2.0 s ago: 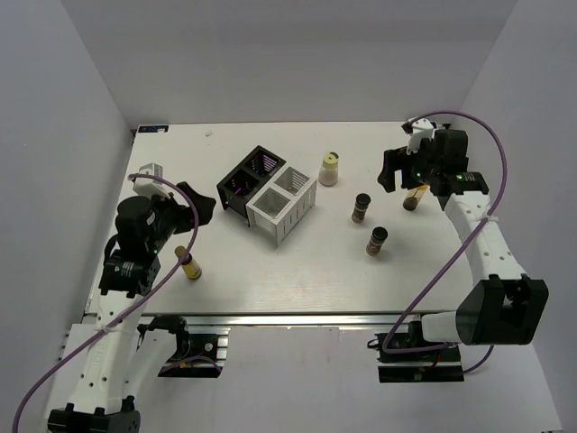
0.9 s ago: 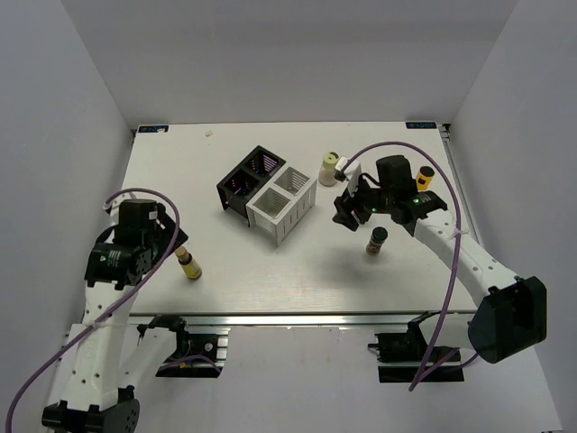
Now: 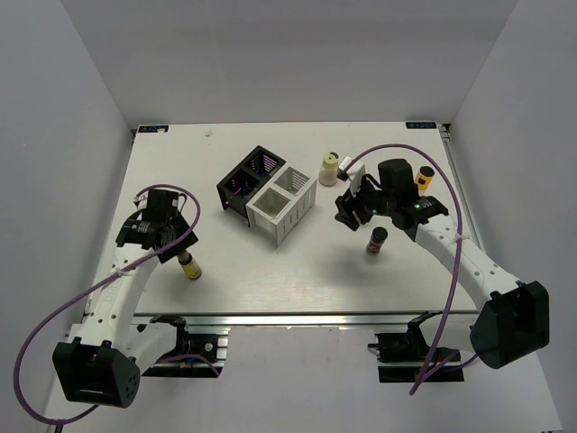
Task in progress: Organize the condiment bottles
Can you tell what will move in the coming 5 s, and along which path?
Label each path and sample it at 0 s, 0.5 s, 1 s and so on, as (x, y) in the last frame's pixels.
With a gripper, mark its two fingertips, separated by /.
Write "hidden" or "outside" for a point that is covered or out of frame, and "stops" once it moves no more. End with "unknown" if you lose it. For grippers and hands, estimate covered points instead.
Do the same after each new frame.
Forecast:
small yellow-label bottle: (188, 263) (188, 263) (191, 263) (204, 203) (234, 172) (237, 179) stops
robot's left gripper: (174, 253)/(190, 243) (177, 258)/(191, 250) (181, 256)/(191, 251) (198, 195)/(208, 191) (223, 161)/(233, 158) (230, 166)/(239, 163) (231, 178)/(243, 176) (224, 168)/(249, 163) (204, 179)/(229, 171) (210, 199)/(234, 190) (213, 202)/(236, 193)
robot's right gripper: (336, 216)/(348, 199) (336, 217)/(349, 200) (337, 216)/(349, 199) (343, 207)/(343, 207) (344, 206)/(344, 206) (344, 207)/(347, 203) (338, 214)/(353, 196) (359, 162)/(379, 152) (418, 160)/(448, 156) (415, 179)/(440, 175) (416, 181)/(429, 178)

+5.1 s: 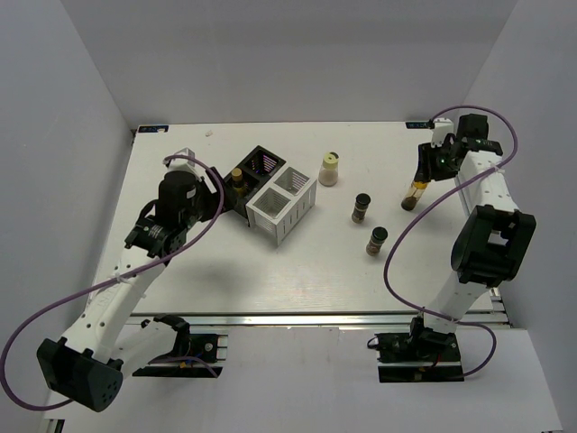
tall orange-banded grinder: (417, 189) (388, 149) (329, 117) (279, 138) (268, 150) (264, 157) (256, 160) stops
robot's left gripper: (213, 202)/(236, 193) (212, 203)/(235, 194) (208, 204)/(232, 195) (202, 211)/(225, 201) (201, 215)/(224, 205) (201, 217)/(224, 206) (223, 207)/(240, 201) (290, 192)/(295, 193) (339, 202)/(360, 210) (345, 205)/(365, 215) (355, 198)/(373, 206)
robot's right gripper: (416, 180)/(429, 177) (401, 161)/(413, 155) (327, 117)/(337, 106) (272, 140)/(279, 129) (267, 151)/(275, 140) (264, 163)/(271, 152) (260, 161)/(272, 145) (341, 117)/(342, 116) (383, 189)/(398, 184) (390, 187)/(406, 183) (390, 187)/(406, 184)

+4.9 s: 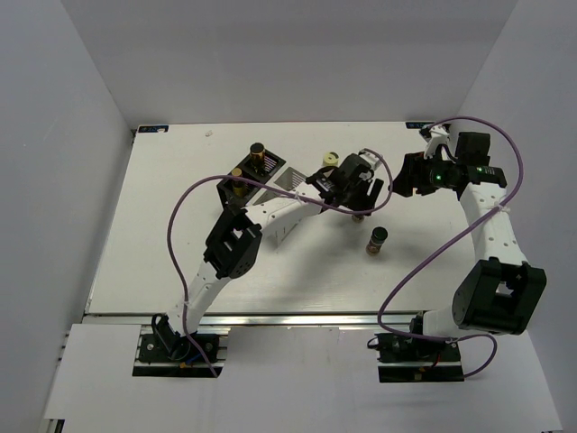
black-capped brown spice jar: (361, 207) (362, 205) (362, 204) hidden (293, 177) hidden hidden hidden hidden (289, 184) (289, 184)
robot's left gripper: (352, 199)/(372, 208) (358, 202)/(369, 207) (353, 187)/(365, 193) (307, 134)/(322, 137) (286, 163)/(300, 166) (289, 174)/(302, 177) (290, 178)/(303, 181) (291, 173)/(311, 177) (289, 173)/(311, 178) (289, 160)/(311, 164) (283, 165)/(305, 169)
robot's right gripper: (390, 187)/(406, 183) (390, 188)/(407, 185) (393, 188)/(405, 186) (398, 188)/(398, 188) (397, 189)/(399, 189) (396, 191)/(398, 190) (396, 191)/(398, 190) (396, 193)/(398, 192) (394, 193)/(398, 192) (382, 203)/(392, 198) (380, 223)/(397, 207)

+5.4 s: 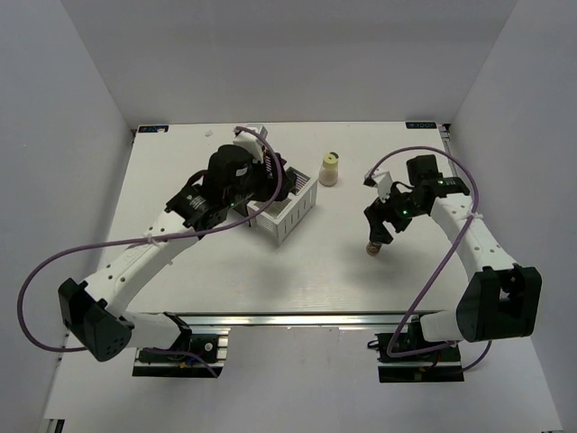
black-capped reddish spice jar: (377, 241) (377, 241) (376, 240) (375, 240) (352, 193) (312, 179) (301, 180) (296, 177) stops
robot's left gripper: (268, 180)/(291, 183) (249, 190)/(273, 190) (242, 196)/(266, 195) (239, 197)/(264, 196) (234, 197)/(259, 195) (228, 201)/(253, 198) (225, 206)/(250, 202) (225, 206)/(249, 202) (223, 207)/(248, 203) stops
robot's right gripper: (372, 239)/(387, 220) (374, 240)/(385, 227) (372, 238)/(380, 228) (371, 241)/(379, 230) (356, 202)/(363, 191) (308, 173)/(314, 161) (300, 177)/(306, 167) (300, 179)/(306, 169) (301, 179)/(307, 169) (304, 172)/(310, 161) (305, 176)/(311, 164)

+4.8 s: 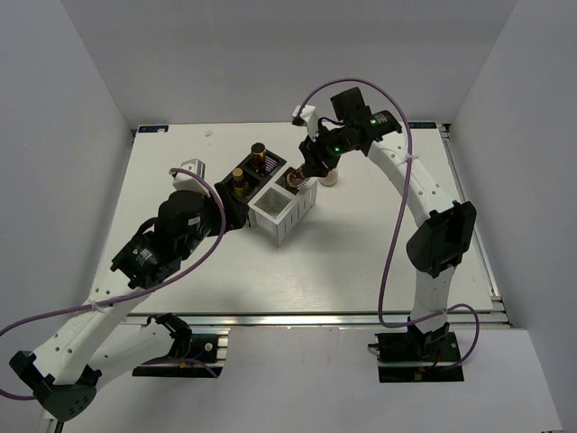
black-capped reddish spice jar: (300, 173) (298, 179) (300, 179) (300, 180) (298, 181) (295, 183) stops
yellow-capped white shaker: (329, 170) (329, 170) (329, 170) (329, 170) (329, 170) (329, 170) (329, 170) (329, 170) (329, 170) (328, 168) (328, 158)
robot's left gripper: (222, 210)/(247, 205) (221, 211)/(245, 206) (221, 211)/(245, 206) (221, 211)/(245, 206) (221, 212)/(245, 207) (220, 213)/(245, 208) (222, 213)/(245, 208) (230, 211)/(251, 207) (231, 213)/(253, 209) stops
robot's right gripper: (305, 174)/(311, 163) (302, 179)/(307, 167) (304, 180)/(309, 168) (303, 181)/(308, 170) (300, 184)/(304, 172) (291, 187)/(297, 172) (291, 175)/(300, 160) (350, 154)/(372, 147) (332, 176)/(349, 165) (320, 170)/(330, 162) (324, 150)/(335, 140)

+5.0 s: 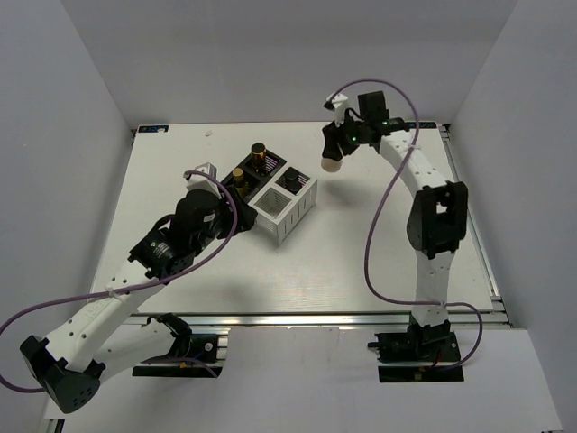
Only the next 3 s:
yellow-capped white shaker: (333, 154) (279, 190) (279, 195) (273, 197) (272, 203) (272, 206) (271, 208)
robot's left gripper: (233, 217)/(255, 211) (225, 219)/(246, 213) (219, 226)/(241, 219) (221, 227)/(243, 220) (220, 227)/(241, 220) (219, 227)/(243, 219) (233, 216)/(259, 213)
robot's right gripper: (324, 154)/(334, 144) (273, 186)/(277, 169) (266, 197)/(271, 183) (260, 197)/(265, 182) (263, 208)/(269, 192) (264, 196)/(274, 174) (311, 176)/(332, 159)

